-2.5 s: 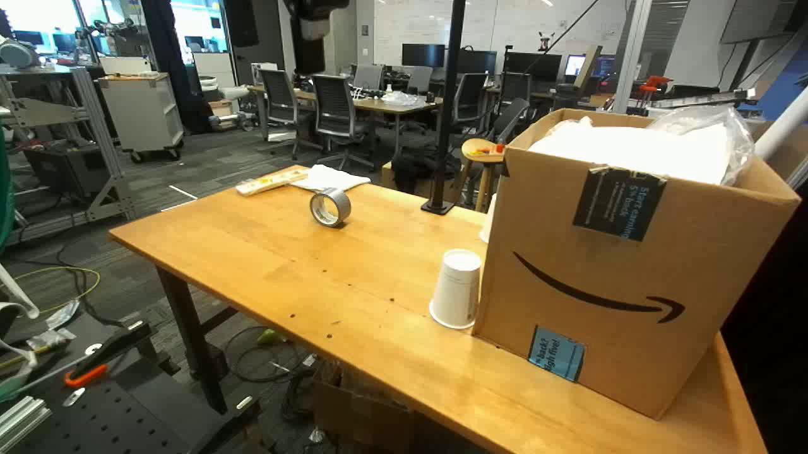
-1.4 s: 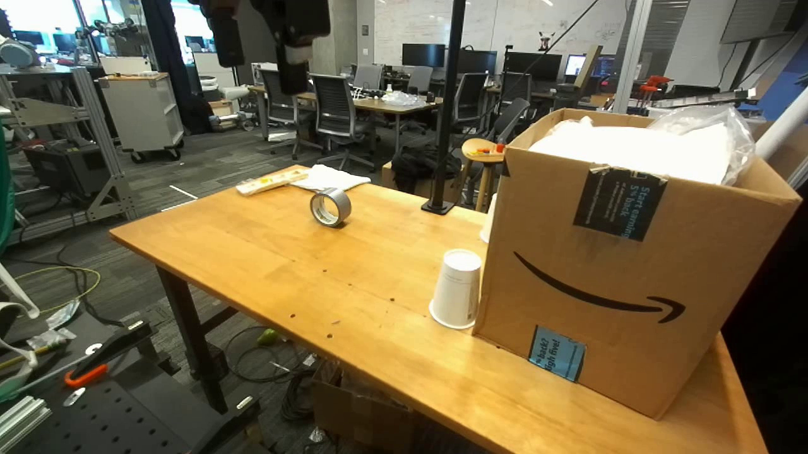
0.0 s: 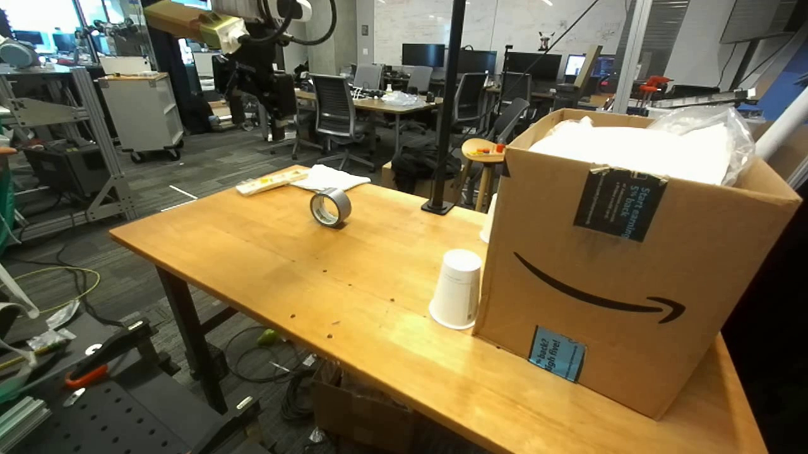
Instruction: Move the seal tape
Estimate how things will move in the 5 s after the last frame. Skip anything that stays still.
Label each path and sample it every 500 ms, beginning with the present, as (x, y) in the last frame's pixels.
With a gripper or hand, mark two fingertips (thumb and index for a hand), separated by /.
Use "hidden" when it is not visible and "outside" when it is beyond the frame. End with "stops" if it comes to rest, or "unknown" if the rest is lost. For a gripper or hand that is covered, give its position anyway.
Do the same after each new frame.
human hand: (1, 144)/(16, 151) (22, 154)/(41, 159) (43, 164)/(66, 167) (57, 178)/(83, 179) (62, 196)/(87, 198) (43, 208)/(70, 209) (33, 204)/(62, 204) (28, 198)/(57, 198) (26, 203)/(55, 203) (29, 203)/(57, 203) (38, 202)/(65, 203)
gripper: (278, 139)/(241, 124) (276, 147)/(240, 134) (269, 150)/(235, 138) (283, 159)/(251, 149) (302, 170)/(272, 160) (317, 188)/(288, 178) (327, 192)/(298, 181) (328, 186)/(299, 176) (311, 192)/(281, 182) (306, 194)/(275, 184) (303, 195)/(272, 185)

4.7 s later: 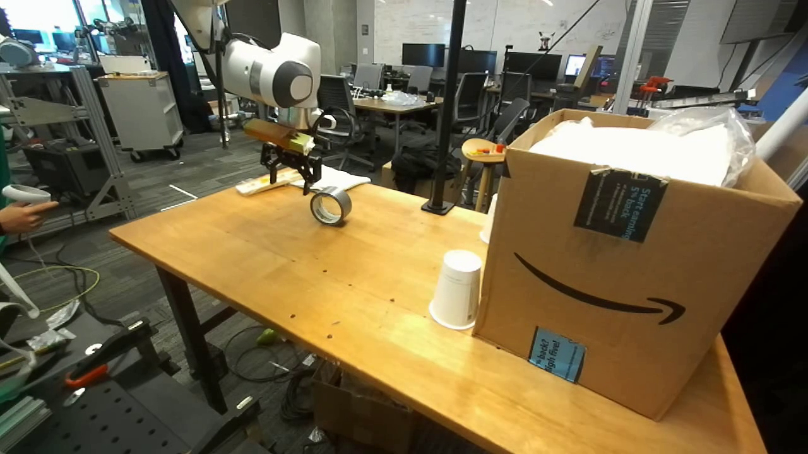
roll of silver duct tape: (331, 206) (333, 207) (339, 207) (345, 208) (357, 210) (382, 216) (395, 220) (398, 221) stops
human hand: (30, 203)/(58, 203) (42, 202)/(69, 203) (47, 208)/(75, 210) (51, 215)/(81, 217) (55, 223)/(87, 224) (57, 229)/(88, 230) (54, 223)/(84, 224) (50, 217)/(80, 217) (49, 220)/(80, 221) (50, 226)/(82, 227) (50, 227)/(81, 228)
gripper: (305, 194)/(275, 184) (303, 195)/(272, 185) (307, 193)/(276, 183) (317, 195)/(287, 184) (340, 199)/(310, 188) (367, 205)/(337, 194) (380, 209)/(350, 198) (371, 204)/(340, 194) (364, 201)/(332, 190) (374, 204)/(342, 194) (389, 209)/(357, 199)

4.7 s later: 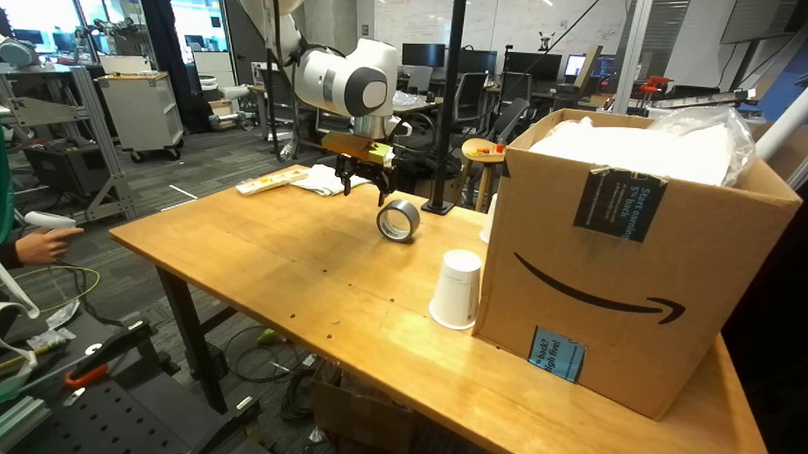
roll of silver duct tape: (398, 221) (407, 223) (409, 223) (406, 223) (406, 223) (408, 223) (414, 224) (417, 224) stops
human hand: (52, 228)/(83, 230) (49, 226)/(80, 228) (44, 222)/(76, 223) (45, 224)/(76, 225) (50, 230)/(82, 231) (57, 239)/(88, 240) (57, 244)/(89, 244) (57, 241)/(89, 241) (69, 238)/(99, 238) (79, 237)/(107, 237) (80, 242)/(108, 242)
gripper: (380, 206)/(348, 196) (393, 209)/(361, 199) (392, 209)/(360, 199) (377, 208)/(345, 199) (373, 210)/(341, 201) (382, 213)/(350, 204) (393, 218)/(360, 209) (390, 221)/(356, 211) (387, 220)/(353, 211) (392, 212)/(357, 205) (397, 213)/(363, 207)

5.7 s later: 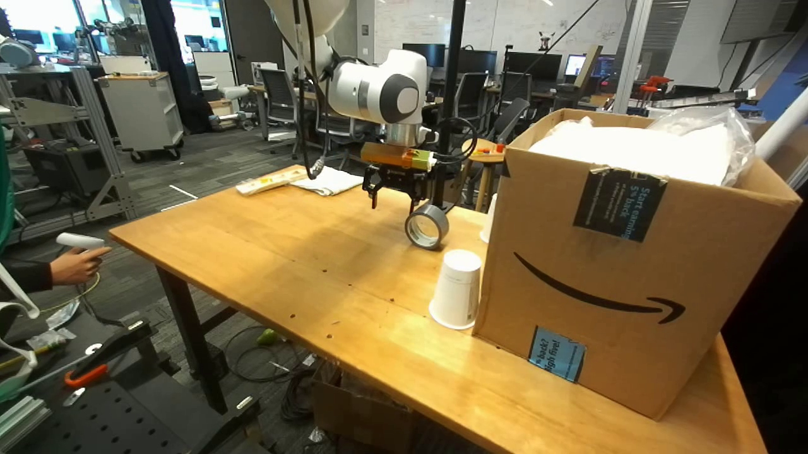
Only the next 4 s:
roll of silver duct tape: (427, 227) (431, 228) (435, 229) (449, 232) (479, 243) (477, 243) (469, 240) (472, 242) (477, 243)
human hand: (82, 248)/(110, 250) (82, 250)/(110, 252) (81, 252)/(110, 254) (77, 254)/(108, 256) (64, 246)/(98, 247) (17, 205)/(49, 206) outside outside outside
gripper: (410, 215)/(376, 210) (410, 219)/(376, 213) (413, 222)/(378, 216) (428, 223)/(393, 217) (460, 226)/(422, 219) (472, 209)/(433, 202) (425, 185)/(385, 179) (403, 186)/(362, 179) (403, 186)/(363, 180)

